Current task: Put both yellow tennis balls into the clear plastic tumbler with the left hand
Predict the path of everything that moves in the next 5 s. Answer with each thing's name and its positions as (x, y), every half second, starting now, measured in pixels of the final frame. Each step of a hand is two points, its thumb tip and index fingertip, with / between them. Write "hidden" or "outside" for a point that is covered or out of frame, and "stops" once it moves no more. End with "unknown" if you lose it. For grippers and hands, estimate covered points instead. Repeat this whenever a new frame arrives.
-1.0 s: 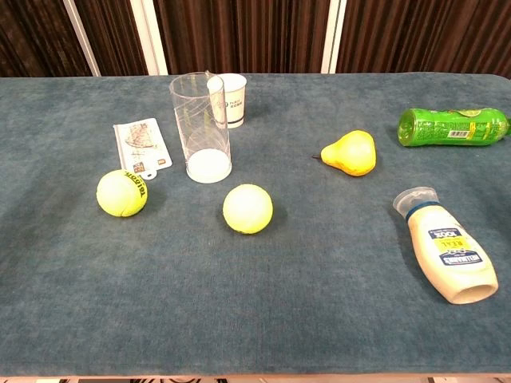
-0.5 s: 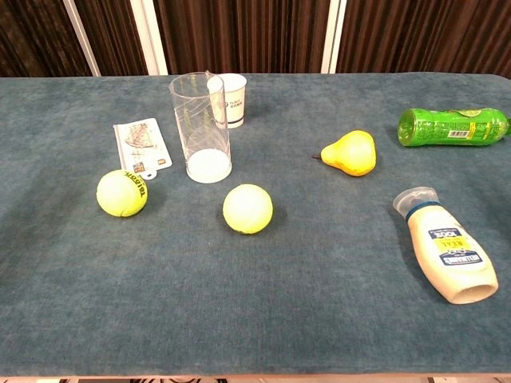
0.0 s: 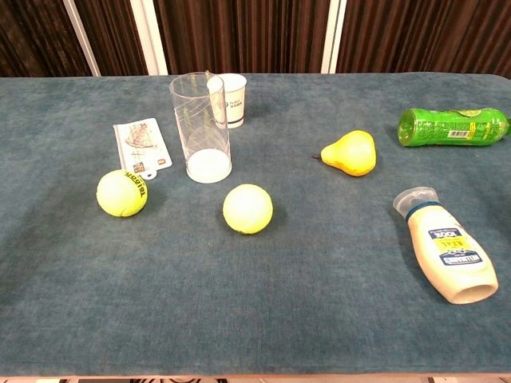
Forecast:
yellow tennis ball: (122, 193) (122, 193) (122, 193) (122, 193) (124, 190) (125, 97) (171, 47) (185, 85) (201, 150) (207, 153) (207, 154)
left robot hand: outside (46, 188)/(105, 99) (126, 230)/(186, 158) (121, 235)/(176, 175) (128, 214)/(157, 184) (135, 123)/(157, 91) (184, 74)/(202, 41) (190, 95)/(214, 52) (197, 90)/(230, 35) (206, 148)/(260, 83) (219, 215)/(278, 152)

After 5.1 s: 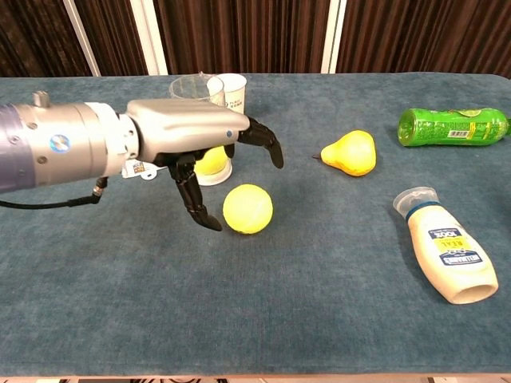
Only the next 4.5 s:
yellow tennis ball: (248, 209) (248, 209) (249, 201) (271, 106) (203, 26) (174, 42) (188, 57) (198, 106) (200, 119) (200, 120)
left robot hand: (221, 229)/(281, 167) (230, 242)/(280, 188) (249, 228)/(277, 199) (278, 138)/(304, 103) (214, 56)/(238, 22) (186, 70)/(206, 38) (198, 85)/(218, 56) (201, 92)/(231, 39) (94, 80)/(111, 13) outside

